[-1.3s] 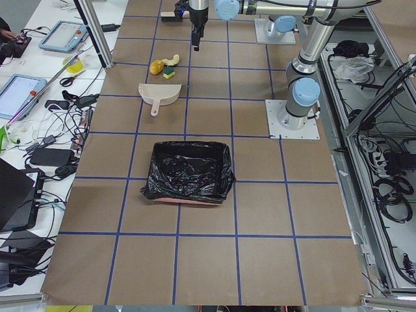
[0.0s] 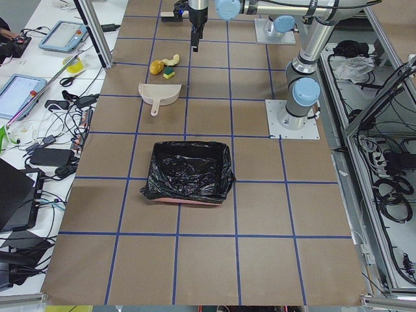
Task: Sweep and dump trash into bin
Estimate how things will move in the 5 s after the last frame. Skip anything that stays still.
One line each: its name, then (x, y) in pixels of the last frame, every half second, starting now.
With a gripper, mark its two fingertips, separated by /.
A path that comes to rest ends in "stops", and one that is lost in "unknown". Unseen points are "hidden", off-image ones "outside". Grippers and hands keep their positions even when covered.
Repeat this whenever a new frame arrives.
robot's left gripper: (195, 52)/(199, 40) (197, 52)/(201, 41) (201, 55)/(205, 44) (194, 67)/(201, 55) (174, 77)/(187, 68) (163, 87)/(180, 81) (159, 91)/(177, 90) (152, 98)/(170, 97) (150, 106)/(168, 106) (151, 112)/(168, 111) (151, 110)/(167, 110)
robot's right gripper: outside outside outside outside outside outside (197, 7)/(195, 0) (195, 14)/(194, 7) (193, 14)/(193, 7) (192, 15)/(192, 9) (192, 16)/(191, 11)

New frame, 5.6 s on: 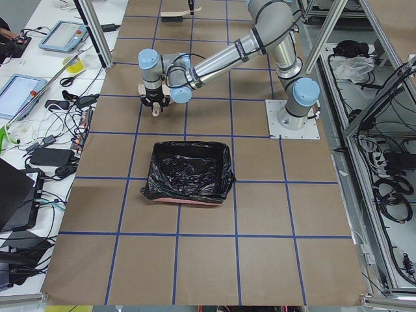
beige hand brush with black bristles: (177, 15) (175, 19) (174, 22) (173, 28) (176, 38) (176, 43) (177, 48) hidden hidden hidden hidden
robot's right gripper: (192, 16)/(191, 12) (191, 14)/(191, 12) (188, 16)/(188, 14) (188, 29)/(188, 27) (191, 39)/(192, 37) (192, 47)/(193, 45) (192, 51)/(193, 48) (188, 59)/(189, 57) (186, 67)/(187, 64) (189, 76)/(190, 73) (191, 84)/(193, 81)

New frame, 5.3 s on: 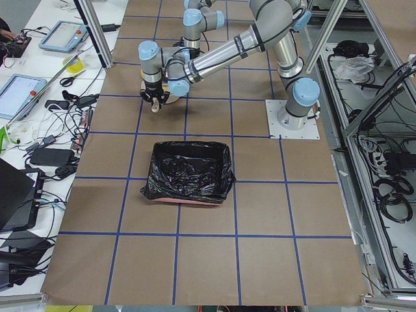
beige dustpan: (161, 92) (161, 92) (161, 92) (161, 92) (161, 93) (161, 93) (161, 93) (161, 93) (161, 92) (160, 90) (160, 74)
beige hand brush with black bristles: hidden hidden (162, 44) (158, 48) (151, 54) (148, 60) (151, 66) (153, 65) (154, 59) (155, 51) (159, 20)
orange-yellow potato-shaped lump: (148, 74) (148, 74) (148, 74) (148, 74) (148, 74) (148, 74) hidden hidden hidden (149, 84) (146, 69)
yellow and green sponge: (167, 86) (167, 86) (167, 86) (167, 86) (167, 86) (167, 86) (167, 86) (167, 86) (167, 85) (167, 84) (168, 69)
robot's left gripper: (154, 107)/(160, 108) (154, 107)/(160, 108) (154, 108)/(160, 108) (154, 108)/(160, 108) (154, 108)/(160, 108) (154, 108)/(160, 109) (154, 108)/(160, 109) (154, 108)/(160, 108) (154, 108)/(160, 108) (154, 107)/(160, 107) (155, 96)/(161, 96)
robot's right gripper: (191, 83)/(192, 80) (186, 67)/(188, 64) (182, 48)/(182, 45) (176, 52)/(176, 49) (170, 57)/(170, 54) (166, 60)/(166, 57) (170, 66)/(169, 63) (176, 74)/(176, 71) (179, 74)/(179, 70) (172, 54)/(172, 50) (175, 22)/(175, 19)

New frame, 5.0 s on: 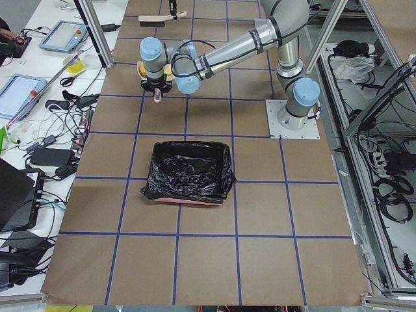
beige dustpan: (160, 74) (170, 90) (180, 106) (189, 128) (197, 157) (198, 162) (199, 162) (191, 147) (178, 123) (167, 100) (164, 92)
beige hand brush with black bristles: (159, 19) (164, 16) (168, 12) (172, 11) (173, 13) stops
orange-yellow potato-shaped lump: (146, 69) (155, 86) (164, 102) (173, 124) (180, 152) hidden hidden hidden hidden (175, 162) (175, 162)
yellow and green sponge: (168, 69) hidden hidden hidden (201, 155) (199, 166) (197, 179) (196, 186) (197, 188) stops
robot's left gripper: (155, 96)/(161, 96) (164, 94)/(171, 94) (175, 123)/(184, 122) (188, 161)/(197, 161) (190, 179)/(200, 178) (182, 178)/(192, 177) (173, 166)/(183, 165) (160, 154)/(170, 155) (135, 109)/(142, 112) (145, 103)/(151, 105) (153, 105)/(159, 106)
robot's right gripper: (175, 22)/(175, 19) (181, 5)/(182, 2) (185, 9)/(185, 7) (185, 13)/(186, 11) (187, 15)/(187, 13) (187, 15)/(188, 12) (188, 15)/(188, 13) (188, 16)/(188, 13) (188, 16)/(188, 13) (186, 12)/(186, 4) outside

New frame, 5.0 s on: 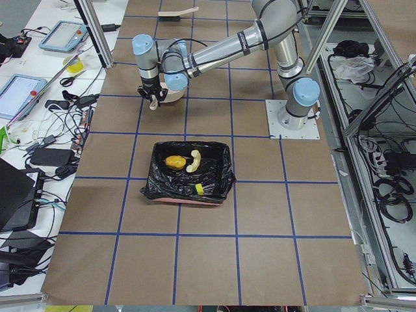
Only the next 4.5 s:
robot's left gripper: (153, 105)/(159, 106) (152, 105)/(158, 105) (152, 107)/(159, 108) (153, 110)/(159, 110) (150, 108)/(163, 108) (151, 97)/(169, 94) (163, 80)/(180, 72) (188, 65)/(200, 53) (201, 54)/(205, 41) (202, 51)/(205, 38)

